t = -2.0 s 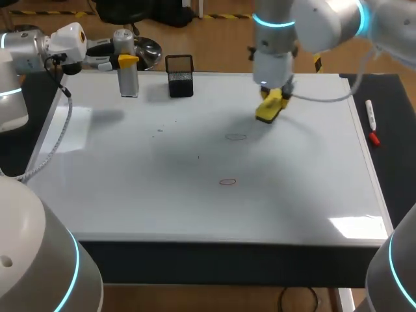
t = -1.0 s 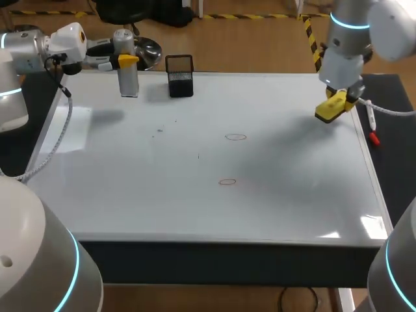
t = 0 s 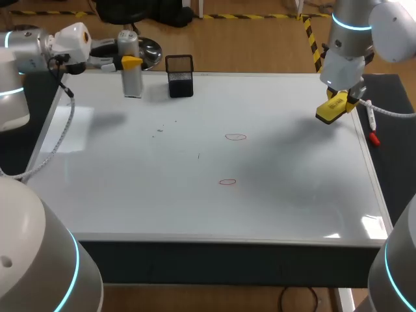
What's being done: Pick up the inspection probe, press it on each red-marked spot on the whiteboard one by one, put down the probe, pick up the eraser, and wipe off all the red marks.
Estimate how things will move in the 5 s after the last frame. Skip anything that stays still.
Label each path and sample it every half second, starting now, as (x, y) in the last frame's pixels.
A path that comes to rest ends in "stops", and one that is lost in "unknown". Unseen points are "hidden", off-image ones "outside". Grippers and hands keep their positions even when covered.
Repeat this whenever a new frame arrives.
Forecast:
grey cylindrical inspection probe: (131, 64) (167, 67) (202, 76) (218, 89) (228, 99) (230, 103) (231, 106) (231, 109) (223, 100) (215, 92) (184, 80)
robot's left gripper: (137, 50) (173, 50) (211, 62) (228, 75) (238, 86) (243, 91) (244, 97) (240, 98) (239, 93) (232, 81) (192, 64)

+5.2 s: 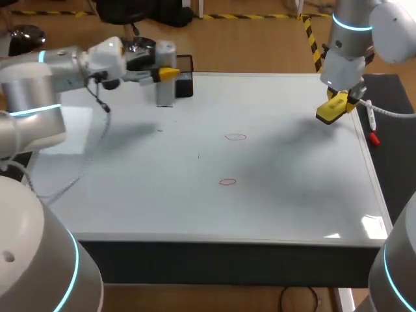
grey cylindrical inspection probe: (166, 74) (124, 66) (113, 67) stops
yellow whiteboard eraser: (335, 108) (335, 108) (335, 108) (327, 108) (295, 111) (254, 120) (232, 129) (225, 136) (227, 140) (235, 139) (248, 138)
robot's left gripper: (172, 60) (130, 51) (117, 53) stops
robot's right gripper: (341, 105) (341, 105) (341, 105) (340, 104) (300, 104) (253, 114) (232, 122) (224, 129) (225, 134) (235, 133) (248, 133)

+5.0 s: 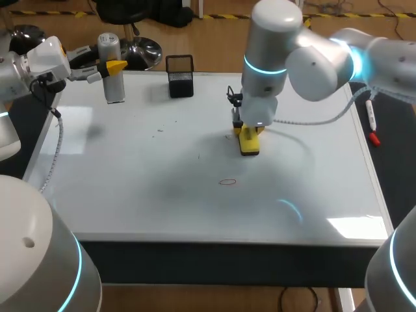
yellow whiteboard eraser: (248, 138) (245, 131) (241, 123) (234, 128) (226, 132) (235, 133) (247, 133) (270, 125) (295, 116) (321, 106) (329, 103)
robot's right gripper: (248, 133) (250, 124) (240, 116) (221, 121) (224, 127) (235, 129) (250, 129) (257, 117) (290, 104) (326, 101) (336, 98)

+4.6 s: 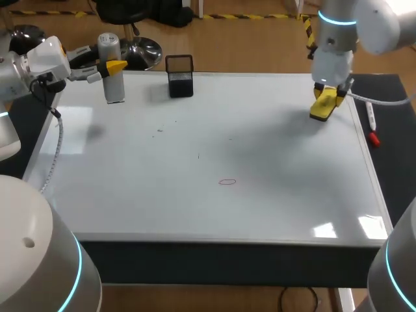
grey cylindrical inspection probe: (112, 68) (112, 68) (114, 70) (131, 80) (169, 106) (206, 127) (220, 142) (227, 151) (229, 154) (227, 150) (220, 138)
robot's left gripper: (117, 53) (117, 53) (117, 53) (132, 65) (176, 92) (214, 113) (229, 131) (237, 140) (239, 143) (237, 143) (233, 128)

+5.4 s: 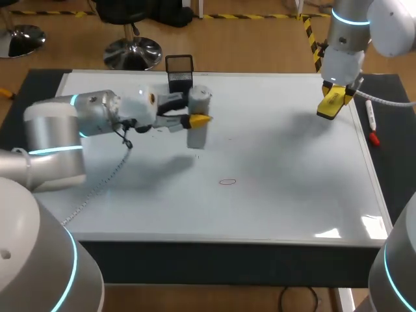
grey cylindrical inspection probe: (198, 117) (149, 87) (112, 80) (104, 82) stops
yellow whiteboard eraser: (333, 103) (333, 103) (333, 103) (333, 103) (319, 111) (293, 130) (261, 156) (234, 173) (225, 176) (221, 182) (226, 181)
robot's left gripper: (207, 105) (156, 75) (115, 66) (108, 67) stops
robot's right gripper: (337, 98) (337, 98) (337, 98) (337, 98) (327, 103) (296, 125) (262, 150) (234, 165) (224, 168) (219, 174) (220, 175)

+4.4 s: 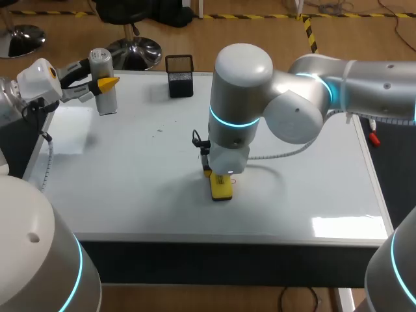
yellow whiteboard eraser: (220, 182) (225, 181) (229, 181) (236, 180) (245, 179) (259, 156) (273, 133) (265, 107) (253, 94) (241, 88) (229, 83)
robot's right gripper: (220, 174) (219, 174) (226, 174) (237, 174) (245, 172) (259, 149) (275, 129) (268, 100) (248, 81) (231, 78) (230, 79)

